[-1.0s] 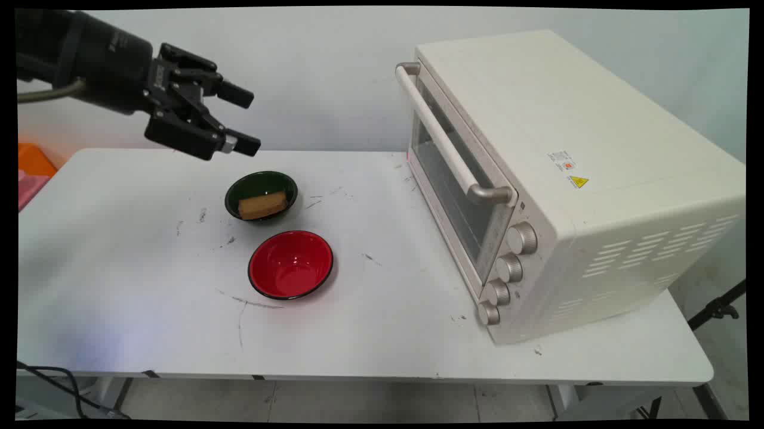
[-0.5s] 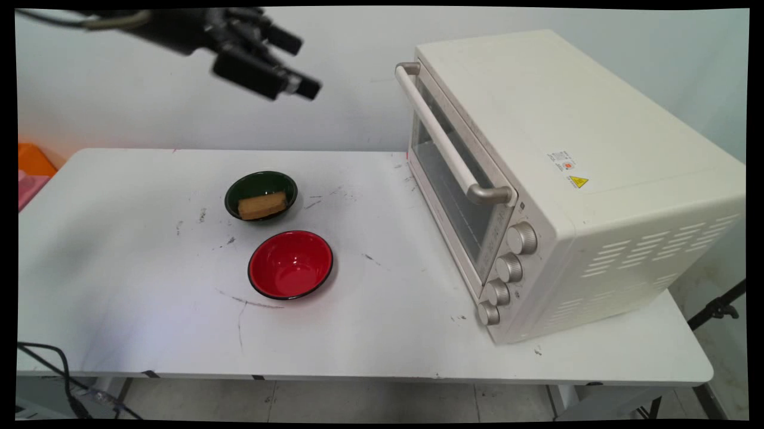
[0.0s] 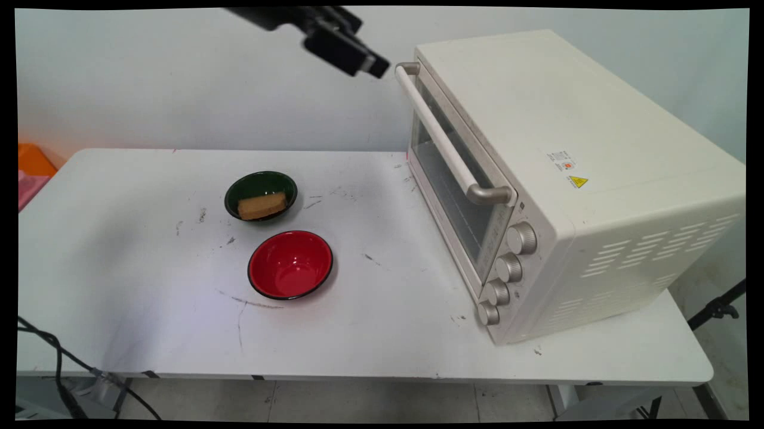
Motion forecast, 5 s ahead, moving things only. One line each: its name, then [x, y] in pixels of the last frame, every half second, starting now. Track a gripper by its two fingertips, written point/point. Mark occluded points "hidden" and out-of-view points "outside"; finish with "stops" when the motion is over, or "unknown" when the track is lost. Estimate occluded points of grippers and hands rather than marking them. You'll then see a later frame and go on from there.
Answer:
glass oven door with handle: [455, 176] [455, 176] [455, 176] [455, 176] [455, 176] [451, 178] [442, 182] [428, 188] [415, 194] [407, 199] [401, 204]
black robot gripper: [386, 72]/[359, 26] [441, 86]/[416, 48] [463, 114]/[455, 95] [461, 118]/[456, 104] [460, 131]/[456, 122] [452, 142]/[450, 130] [434, 152]/[433, 141] [411, 168]/[410, 158] [391, 188]/[389, 177] [379, 200]/[376, 189] [368, 210]/[366, 199]

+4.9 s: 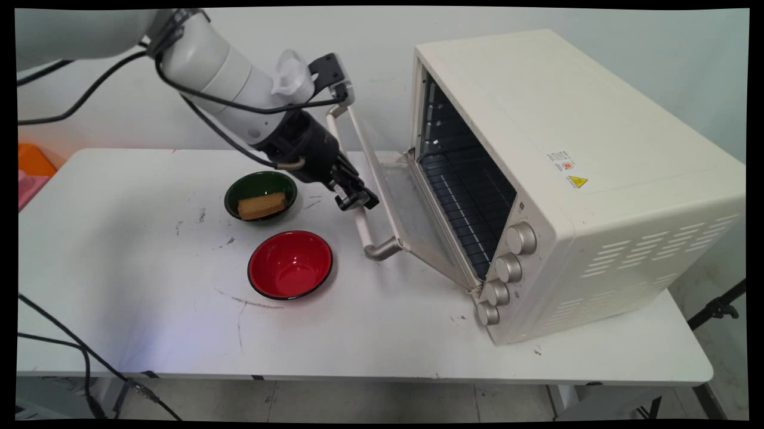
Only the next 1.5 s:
glass oven door with handle: [402, 203] [397, 209] [391, 214] [387, 219]
black robot gripper: [371, 206]/[369, 195] [360, 219]/[357, 209] [348, 232]/[345, 222] [339, 242]/[335, 232]

